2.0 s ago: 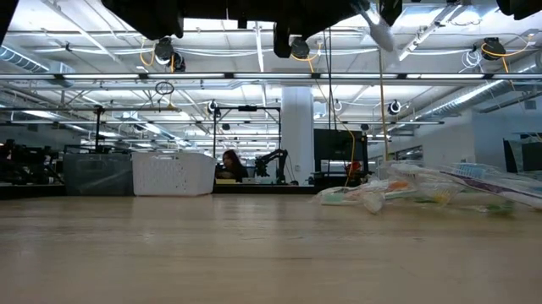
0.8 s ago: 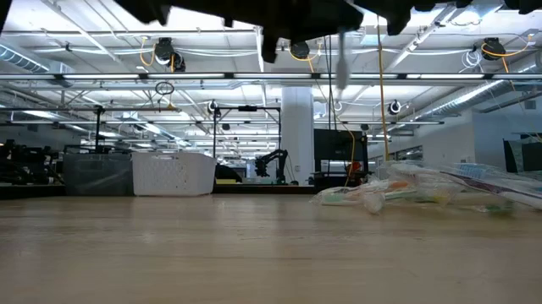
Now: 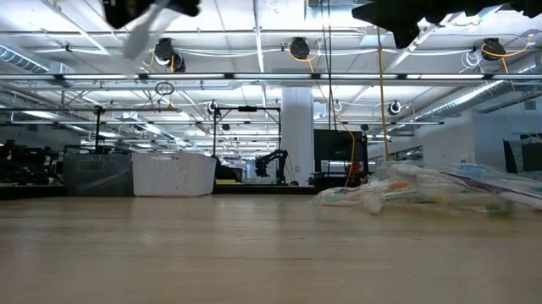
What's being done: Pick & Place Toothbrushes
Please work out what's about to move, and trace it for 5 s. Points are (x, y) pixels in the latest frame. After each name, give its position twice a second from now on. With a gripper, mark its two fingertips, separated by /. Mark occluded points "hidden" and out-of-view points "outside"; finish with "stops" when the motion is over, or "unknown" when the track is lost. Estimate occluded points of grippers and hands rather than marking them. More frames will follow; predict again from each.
robot's left gripper: (198, 12)/(198, 10) (58, 19)/(57, 15) outside outside outside outside outside outside outside outside outside

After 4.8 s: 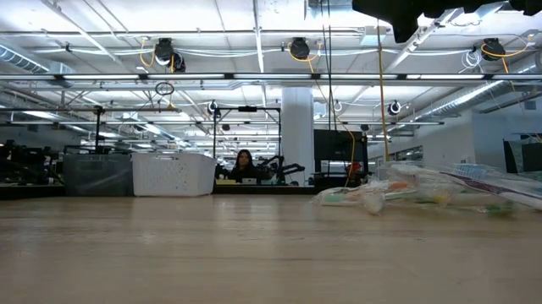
wrapped purple and white toothbrush: (483, 176) (483, 176) (483, 176) (483, 176) (481, 174) (475, 166) (469, 158) (455, 133) (412, 42) (393, 4) (397, 3)
robot's left gripper: outside outside (124, 21)/(128, 14) (203, 22)/(207, 15) (249, 20)/(253, 13) (256, 27)/(260, 21) (256, 28)/(260, 21) (266, 15)/(270, 8) outside outside outside
robot's right gripper: outside/(354, 5) (367, 44)/(363, 56) (403, 121)/(403, 127) (437, 153)/(439, 155) (467, 175)/(471, 176) (475, 191)/(476, 191) (458, 176)/(458, 176) (404, 119)/(404, 119) (360, 1)/(360, 1) outside outside

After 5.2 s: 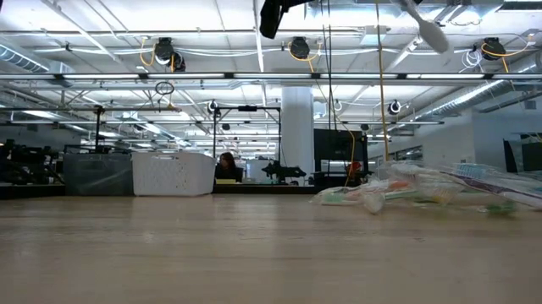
wrapped purple and white toothbrush: (401, 3) (398, 3) (399, 2) (398, 2) (394, 2) (390, 3) (350, 3) (287, 2) (224, 2) hidden hidden

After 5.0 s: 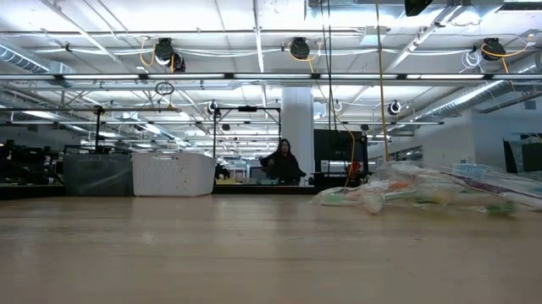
robot's left gripper: outside outside outside outside outside outside outside (61, 37)/(65, 22) (128, 31)/(135, 21) (147, 30)/(155, 20) (155, 28)/(162, 18)
robot's right gripper: outside outside outside outside outside outside outside (383, 65)/(380, 72) (405, 136)/(410, 137) (422, 177)/(427, 178) (423, 189)/(427, 191)

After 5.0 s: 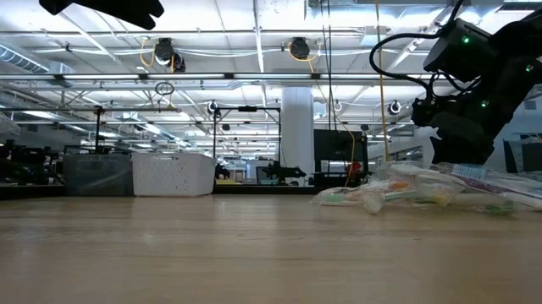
wrapped green toothbrush: (444, 179) (445, 180) (426, 159) (392, 124) (390, 24) (409, 2) (411, 1) (414, 0) (415, 0) (417, 0) (420, 0)
robot's left gripper: (155, 28)/(162, 18) (155, 28)/(162, 18) (155, 28)/(162, 18) (157, 29)/(165, 19) (206, 9)/outside outside outside outside outside outside outside
robot's right gripper: (423, 189)/(427, 191) (425, 190)/(429, 192) (430, 196)/(430, 196) (365, 110)/(365, 110) outside outside outside outside outside outside outside

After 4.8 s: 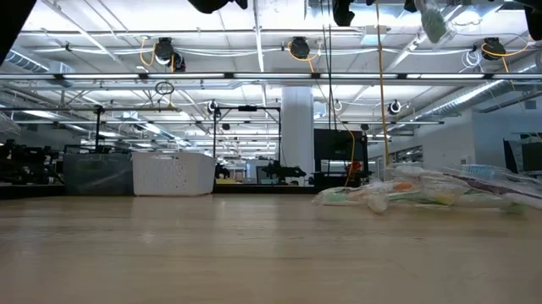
wrapped green toothbrush: (422, 0) (418, 0) (375, 1) (332, 1) (262, 17) (204, 60) (175, 110) (164, 139) (162, 153) hidden hidden
robot's left gripper: outside outside outside outside (265, 46)/(265, 46) (214, 98)/(214, 98) (182, 126)/(182, 126) (170, 147)/(170, 147) (165, 147)/(171, 148) (165, 148)/(175, 150) (195, 136)/(205, 135)
robot's right gripper: outside outside outside outside outside outside outside outside outside outside (377, 42)/(373, 52)

